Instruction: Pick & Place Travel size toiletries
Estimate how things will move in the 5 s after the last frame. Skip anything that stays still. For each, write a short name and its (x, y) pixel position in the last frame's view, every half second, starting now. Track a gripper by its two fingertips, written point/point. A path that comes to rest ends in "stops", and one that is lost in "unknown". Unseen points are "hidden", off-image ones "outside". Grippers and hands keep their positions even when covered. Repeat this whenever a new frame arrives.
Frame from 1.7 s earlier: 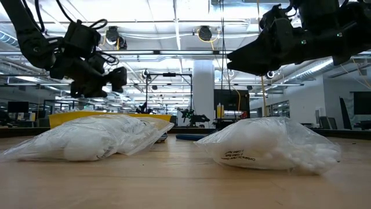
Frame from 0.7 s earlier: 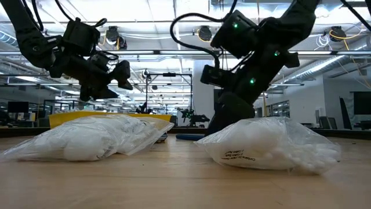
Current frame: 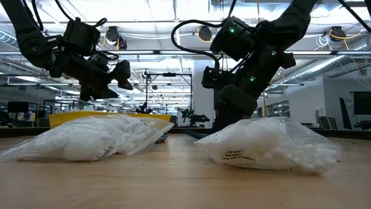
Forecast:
blue disposable razor: (200, 137) (199, 137) (198, 136) (197, 137) (194, 111) (192, 73) (200, 60) (208, 46) (203, 54) (184, 67) (152, 91)
robot's left gripper: (121, 96)/(134, 89) (121, 96)/(134, 89) (122, 96)/(134, 89) (122, 96)/(134, 89) (123, 96)/(135, 89) (151, 74)/(154, 64) (181, 41)/(182, 29) (212, 47)/(217, 35) (215, 45)/(216, 44) (196, 57)/(197, 56) (154, 94)/(154, 94)
robot's right gripper: (214, 146)/(214, 144) (213, 143)/(213, 143) (203, 127)/(206, 126) (220, 145)/(222, 143) (216, 139)/(216, 139) (199, 69)/(200, 69) (212, 53)/(212, 53) (212, 48)/(212, 48) (211, 53)/(212, 54) (213, 76)/(214, 81) (213, 78)/(215, 82)

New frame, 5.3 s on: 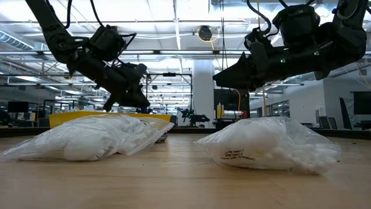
blue disposable razor: (158, 138) (158, 138) (158, 138) (158, 138) (158, 138) (154, 138) (152, 138) (163, 136) (173, 138) (179, 137) (178, 134)
robot's left gripper: (148, 108)/(150, 106) (145, 113)/(152, 107) (144, 105)/(155, 97) (149, 97)/(159, 89) (155, 89)/(163, 79) (155, 89)/(163, 80) stops
robot's right gripper: (213, 78)/(215, 83) (213, 78)/(215, 83) (213, 79)/(215, 84) (191, 72)/(194, 78) (148, 115)/(154, 117) (141, 141)/(148, 140) (146, 144)/(147, 144) (152, 116)/(152, 116) (160, 114)/(161, 114) (177, 134)/(182, 132) (186, 144)/(187, 143)

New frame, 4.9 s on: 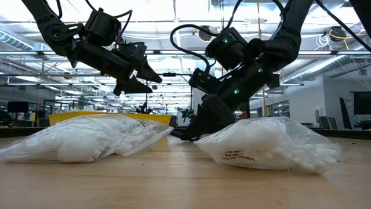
blue disposable razor: (179, 135) (177, 134) (173, 109) (197, 78) (211, 59) (211, 56) (212, 56) (211, 58) (202, 68) (164, 85) (143, 103)
robot's left gripper: (154, 92)/(162, 82) (154, 92)/(162, 82) (154, 92)/(162, 82) (160, 83)/(166, 76) (170, 58)/(172, 50) (202, 49)/(204, 38) (218, 46)/(220, 34) (217, 47)/(218, 43) (210, 63)/(211, 63) (170, 81)/(171, 81) (148, 99)/(149, 98)
robot's right gripper: (182, 140)/(184, 139) (199, 155)/(199, 154) (185, 118)/(185, 118) (209, 76)/(209, 76) (212, 66)/(212, 66) (211, 57)/(211, 58) (211, 63)/(211, 63) (211, 62)/(211, 63) (211, 63)/(212, 69) stops

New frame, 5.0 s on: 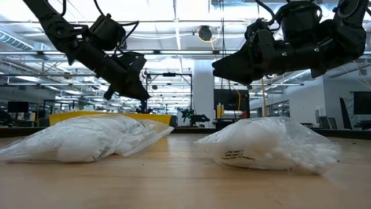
blue disposable razor: (143, 103) (144, 111) (136, 113) (129, 116) hidden hidden hidden hidden hidden hidden hidden
blue disposable razor: hidden hidden hidden hidden hidden hidden hidden (173, 139) (176, 140) (188, 137) (217, 116)
robot's left gripper: (148, 99)/(149, 98) (140, 107)/(151, 100) (137, 109)/(149, 104) (148, 95)/(160, 83) (154, 74)/(162, 59) (154, 68)/(161, 53) (154, 69)/(161, 55) (153, 72)/(160, 57) (153, 72)/(160, 57) (153, 72)/(160, 57) (152, 74)/(159, 61)
robot's right gripper: (212, 64)/(212, 72) (212, 64)/(212, 72) (212, 65)/(212, 72) (212, 65)/(212, 72) (209, 69)/(209, 76) (150, 113)/(151, 115) (146, 148)/(145, 145) (205, 168)/(198, 167) (203, 167)/(199, 165) (206, 180)/(205, 179) (211, 102)/(211, 101)

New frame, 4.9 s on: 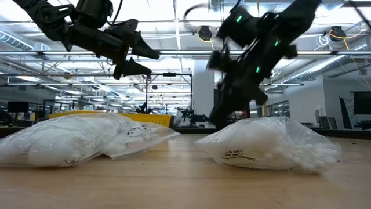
blue disposable razor: (216, 122) (220, 95) (225, 67) (229, 40) (223, 40) (221, 31) (221, 26) (221, 26) (199, 36) (152, 88) hidden
robot's left gripper: (153, 72)/(160, 59) (159, 85)/(166, 75) (204, 58)/(210, 51) (227, 40)/(235, 29) (227, 44)/(235, 34) (226, 30)/(233, 17) (226, 19)/(232, 7) (229, 9)/(230, 8) (215, 18)/(215, 17) (158, 85)/(158, 84) (147, 99)/(151, 97)
robot's right gripper: (208, 123)/(207, 122) (228, 46)/(228, 47) (231, 41)/(231, 42) (229, 44)/(229, 44) (213, 44)/(213, 45) (217, 32)/(217, 32) (219, 21)/(219, 22) (218, 27)/(218, 28) (216, 70)/(219, 72) (216, 67)/(219, 71) (216, 66)/(219, 69)

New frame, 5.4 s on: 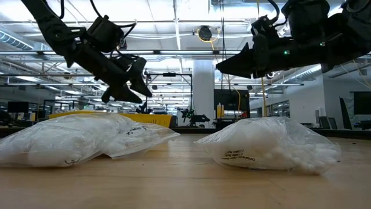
blue disposable razor: hidden hidden hidden hidden hidden hidden (197, 118) (214, 58) (209, 29) (207, 29) (205, 29)
blue disposable razor: hidden hidden hidden hidden hidden hidden (190, 136) (201, 136) stops
robot's left gripper: (143, 102)/(152, 97) (163, 73)/(169, 60) (172, 51)/(172, 36) (171, 46)/(171, 31) (171, 48)/(171, 33) (171, 51)/(171, 37) (171, 51)/(171, 37) (171, 50)/(171, 36) (193, 38)/(194, 27) (211, 36)/(214, 24) (212, 30)/(212, 29)
robot's right gripper: (216, 66)/(219, 69) (190, 69)/(192, 74) (121, 108)/(124, 111) (136, 139)/(137, 137) (156, 159)/(155, 157) (169, 163)/(169, 163) (220, 129)/(220, 129) (219, 70)/(219, 70) (214, 43)/(214, 43) (209, 39)/(208, 39) (209, 42)/(208, 43)

